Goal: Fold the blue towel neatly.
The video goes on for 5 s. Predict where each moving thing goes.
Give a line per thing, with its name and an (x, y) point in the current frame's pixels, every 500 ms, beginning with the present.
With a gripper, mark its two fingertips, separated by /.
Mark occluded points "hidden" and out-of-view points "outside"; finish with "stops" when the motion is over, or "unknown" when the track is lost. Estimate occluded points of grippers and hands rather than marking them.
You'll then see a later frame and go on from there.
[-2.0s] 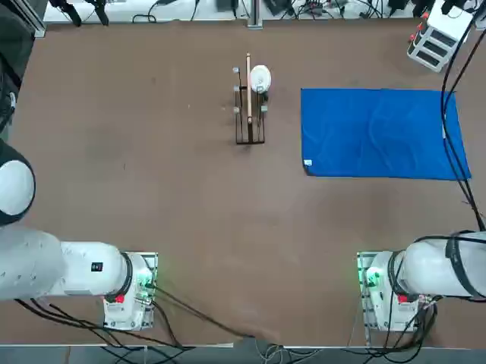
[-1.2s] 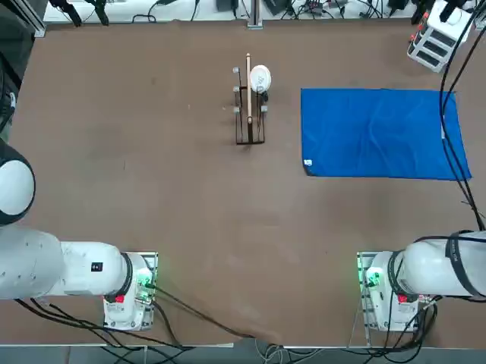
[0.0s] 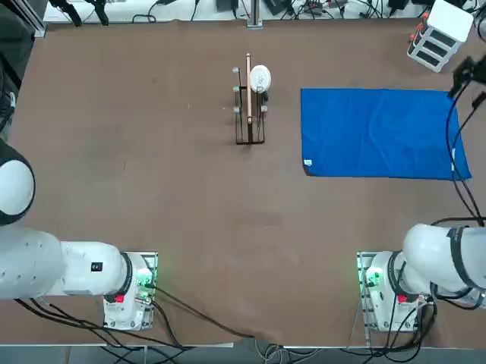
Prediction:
right gripper: (450, 96)/(475, 106) (462, 138)/(484, 148) (470, 167)/(484, 179) (467, 175)/(482, 187) (465, 176)/(479, 187) (464, 174)/(477, 185) (462, 173)/(474, 184) (462, 173)/(471, 181) (466, 173)/(469, 175) (457, 157)/(459, 159) (440, 132)/(443, 134)

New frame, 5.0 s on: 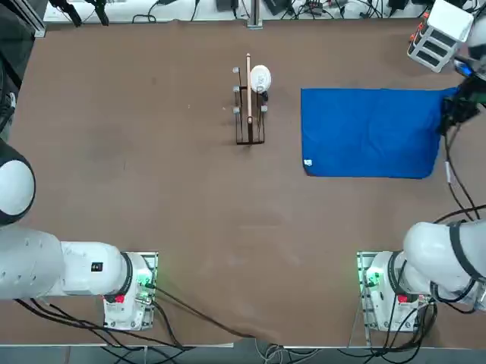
blue towel: (374, 133) (362, 133) (355, 133) (352, 133) (348, 133) (345, 133) (343, 133) stops
right gripper: (440, 132)/(443, 134) (403, 123)/(406, 124) (382, 127)/(385, 129) (364, 134)/(368, 136) (348, 141)/(351, 143) (328, 150)/(331, 151) (318, 153)/(321, 154) (312, 150)/(315, 151) (305, 152)/(308, 153) (302, 158)/(305, 159) (301, 163)/(305, 164)

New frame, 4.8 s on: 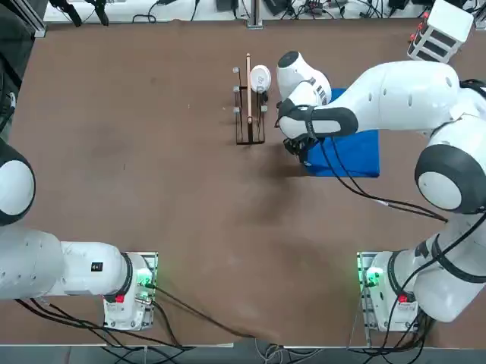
right gripper: (301, 162)/(305, 162) (301, 165)/(305, 165) (303, 174)/(306, 174) (301, 172)/(304, 172) (298, 177)/(301, 176) (297, 177)/(303, 174) (303, 156)/(315, 150) (310, 134)/(327, 126) (328, 119)/(344, 109) (339, 115)/(349, 105) (344, 114)/(352, 104)

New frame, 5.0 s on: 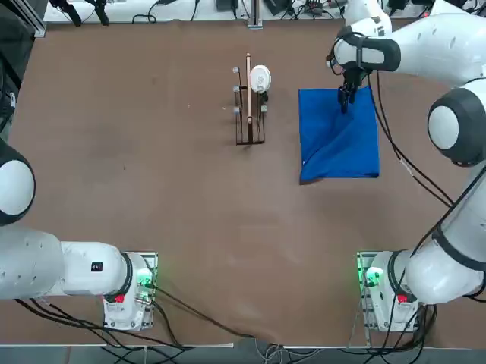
right gripper: (344, 114)/(352, 104) (341, 117)/(350, 108) (339, 122)/(349, 113) (340, 124)/(350, 115) (340, 125)/(350, 117) (340, 125)/(348, 118) (342, 122)/(345, 120) (341, 118)/(344, 116) (337, 113)/(340, 112) (329, 108)/(332, 107) (327, 101)/(330, 100)

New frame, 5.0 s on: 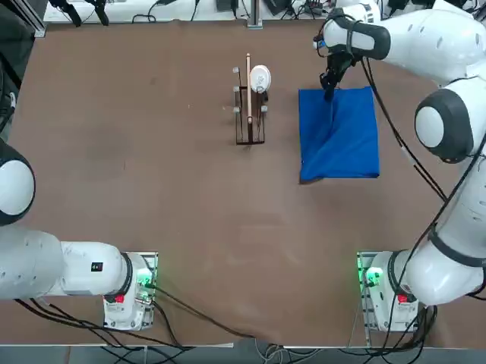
right gripper: (327, 101)/(330, 100) (318, 100)/(321, 99) (311, 98)/(315, 97) (307, 93)/(310, 92) (303, 90)/(306, 89) (301, 89)/(304, 88) (299, 89)/(302, 88) (298, 89)/(301, 88) (297, 89)/(305, 85) (295, 89)/(308, 82) (297, 86)/(313, 78)

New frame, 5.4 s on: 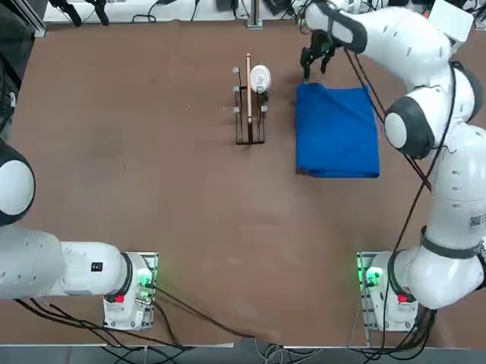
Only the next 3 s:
right gripper: (306, 80)/(323, 73) (331, 47)/(350, 41) (351, 22)/(372, 17) outside outside (421, 24)/(450, 22) (421, 24)/(450, 22)

